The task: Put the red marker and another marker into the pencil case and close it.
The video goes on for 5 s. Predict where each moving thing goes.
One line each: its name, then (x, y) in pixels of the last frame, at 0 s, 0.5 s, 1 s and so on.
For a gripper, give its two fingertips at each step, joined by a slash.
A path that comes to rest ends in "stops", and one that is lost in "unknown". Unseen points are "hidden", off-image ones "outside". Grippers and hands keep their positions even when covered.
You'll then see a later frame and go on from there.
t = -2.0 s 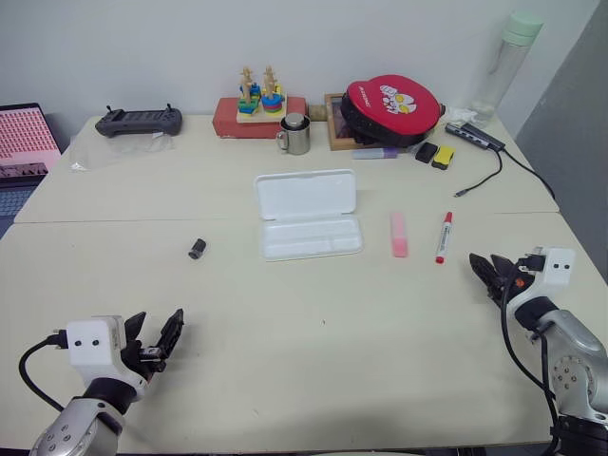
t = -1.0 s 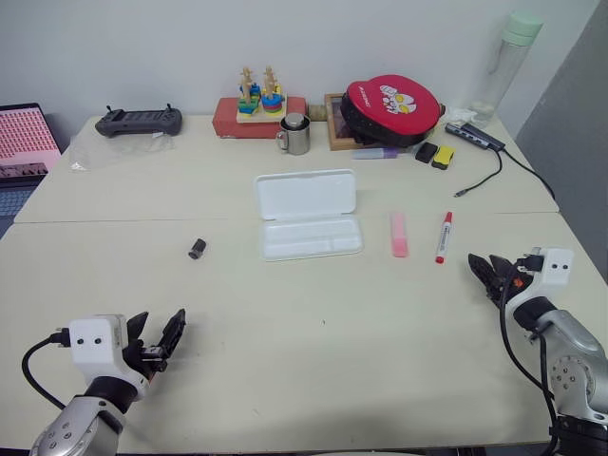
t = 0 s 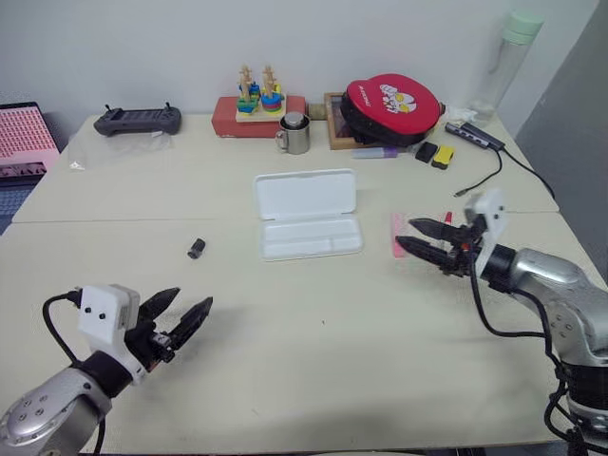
translucent white pencil case: (308, 215) (308, 215) (308, 215) (308, 215) (309, 216) (313, 223) (316, 235) (314, 258) (327, 273) (327, 281) (327, 281)
left gripper: (180, 289)/(212, 297) (176, 287)/(219, 301) (195, 277)/(234, 308) (200, 269)/(240, 300) (204, 267)/(244, 297) (205, 266)/(246, 295) (207, 264)/(248, 293) (203, 267)/(244, 294) (205, 266)/(244, 295) (206, 268)/(244, 298) (210, 275)/(246, 307)
right gripper: (395, 238)/(409, 221) (352, 272)/(366, 233) (333, 273)/(340, 231) (328, 272)/(336, 234) (332, 269)/(337, 242) (339, 274)/(340, 260) (344, 284)/(345, 274) (349, 308)/(349, 300) (363, 321)/(362, 313) (365, 338)/(359, 313) (385, 333)/(374, 299)

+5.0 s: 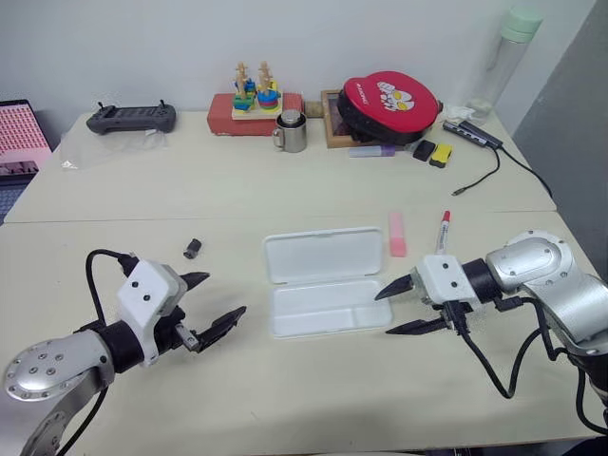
red and white marker: (444, 237) hidden hidden (444, 237) (444, 237) (444, 237) (443, 237) (443, 240) (438, 216) (383, 271) (333, 296)
left gripper: (210, 275)/(246, 307) (219, 268)/(256, 304) (230, 258)/(266, 296) (233, 254)/(268, 294) (233, 251)/(268, 292) (235, 242)/(271, 284) (258, 228)/(294, 273) (258, 231)/(294, 274) (248, 239)/(282, 281) (241, 238)/(275, 278) (240, 239)/(272, 282)
right gripper: (385, 333)/(374, 299) (378, 279)/(381, 254) (383, 237)/(406, 208) (404, 209)/(438, 194) (426, 212)/(461, 202) (424, 230)/(458, 223) (431, 232)/(457, 226) (432, 237)/(450, 232) (429, 218)/(441, 210) (379, 276)/(382, 263) (329, 301)/(330, 289)

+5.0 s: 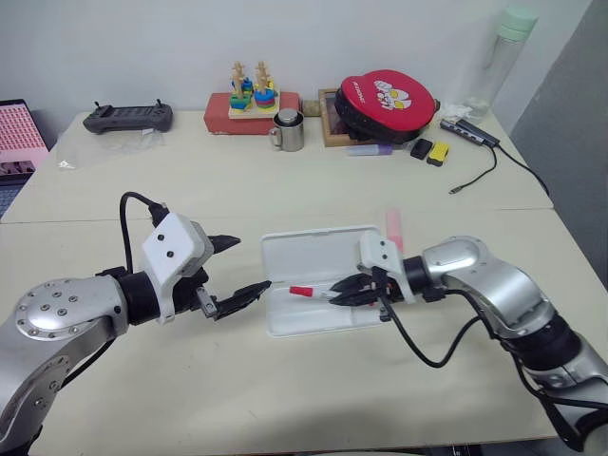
red and white marker: (333, 296) (308, 290) stops
pink highlighter: (394, 233) (394, 233) (394, 233) (394, 233) (394, 233) (394, 233) (394, 233) (394, 233) (398, 234) (408, 231) (434, 226)
left gripper: (240, 239)/(272, 282) (251, 259)/(277, 304) (252, 262)/(278, 307) (252, 262)/(279, 306) (249, 256)/(278, 300) (251, 251)/(279, 296) (249, 253)/(278, 296) (249, 251)/(278, 294) (250, 250)/(279, 294) (247, 255)/(276, 299) (236, 268)/(265, 312)
right gripper: (329, 301)/(330, 289) (302, 294)/(304, 283) (304, 302)/(306, 276) (318, 313)/(313, 263) (379, 267)/(380, 226) (373, 205)/(394, 178) (384, 226)/(408, 201) (382, 237)/(409, 219) (386, 241)/(406, 226) (403, 237)/(415, 225) (427, 233)/(439, 218)

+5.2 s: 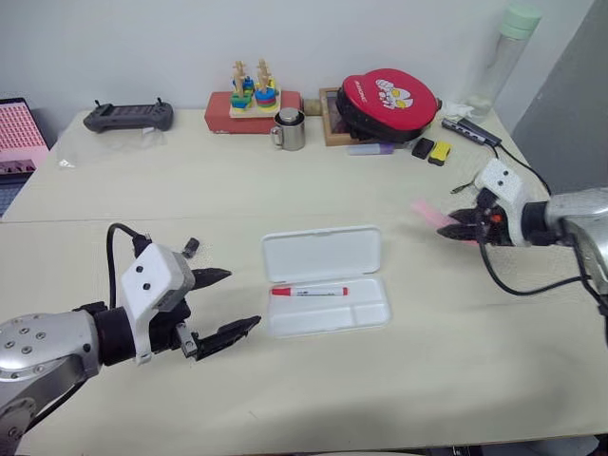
red and white marker: (309, 291) (309, 291) (309, 291) (309, 291) (308, 300) (308, 307) stops
pink highlighter: (445, 223) (406, 255) (361, 283) (317, 311) (311, 324) stops
left gripper: (232, 273)/(261, 317) (233, 276)/(260, 321) (236, 274)/(260, 319) (238, 273)/(260, 316) (238, 275)/(261, 318) (241, 274)/(264, 316) (223, 268)/(252, 302) (174, 253)/(214, 271) (151, 246)/(194, 249) (164, 247)/(203, 247) (174, 247)/(205, 249)
right gripper: (436, 231)/(448, 215) (402, 264)/(407, 245) (359, 292)/(362, 273) (316, 320)/(316, 300) (320, 332)/(318, 291) (332, 316)/(330, 269) (350, 301)/(351, 254) (353, 284)/(355, 245) (343, 273)/(344, 238) (340, 271)/(340, 234) (340, 271)/(339, 234)

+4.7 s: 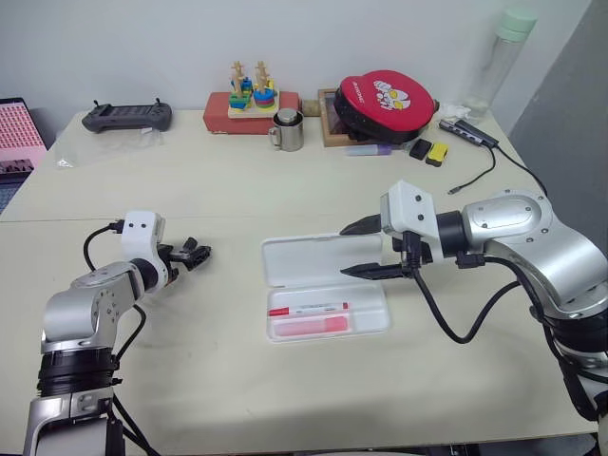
red and white marker: (308, 309) (308, 309) (308, 309) (308, 309) (308, 309) (308, 309) (308, 307) (308, 299) (307, 295) hidden (307, 294)
small black and gray cylinder: (189, 248) (187, 248) (185, 248) (216, 260) (274, 273) (320, 291) (346, 294) (364, 303) (366, 309) (363, 316) (362, 320)
left gripper: (173, 247)/(210, 249) (175, 247)/(201, 249) (177, 246)/(192, 250) (211, 256)/(222, 262) (272, 267)/(280, 276) (318, 284)/(325, 295) (344, 286)/(351, 299) (361, 294)/(370, 308) (365, 298)/(373, 314) (367, 297)/(374, 318) (346, 279)/(353, 304)
right gripper: (340, 271)/(339, 234) (340, 271)/(340, 234) (340, 271)/(340, 235) (353, 279)/(352, 243) (371, 290)/(367, 256) (399, 303)/(391, 271) (407, 305)/(398, 272) (404, 303)/(397, 270) (402, 302)/(396, 269) stops

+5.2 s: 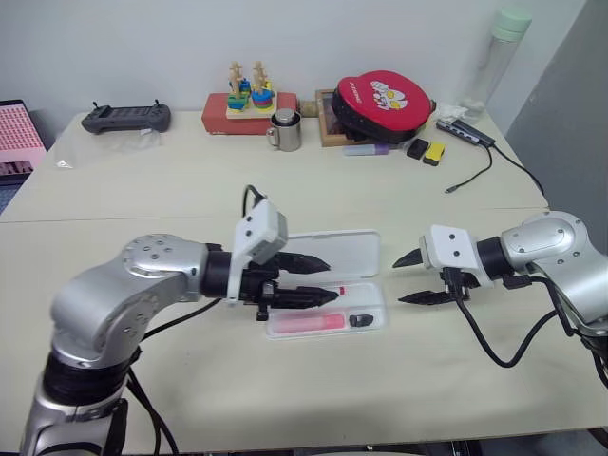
left gripper: (331, 268)/(339, 294) (271, 263)/(283, 287) (254, 272)/(265, 297) (257, 278)/(267, 303) (267, 295)/(276, 323) (263, 295)/(272, 322) (258, 295)/(268, 322) (242, 284)/(255, 307) (239, 276)/(254, 298) stops
right gripper: (397, 299)/(392, 267) (395, 298)/(389, 265) (373, 309)/(369, 286) (353, 321)/(350, 306) (355, 320)/(353, 305) (360, 313)/(359, 303) (366, 306)/(365, 300) (343, 239)/(342, 234) (333, 219)/(332, 215) (347, 223)/(346, 219) (352, 241)/(351, 237)

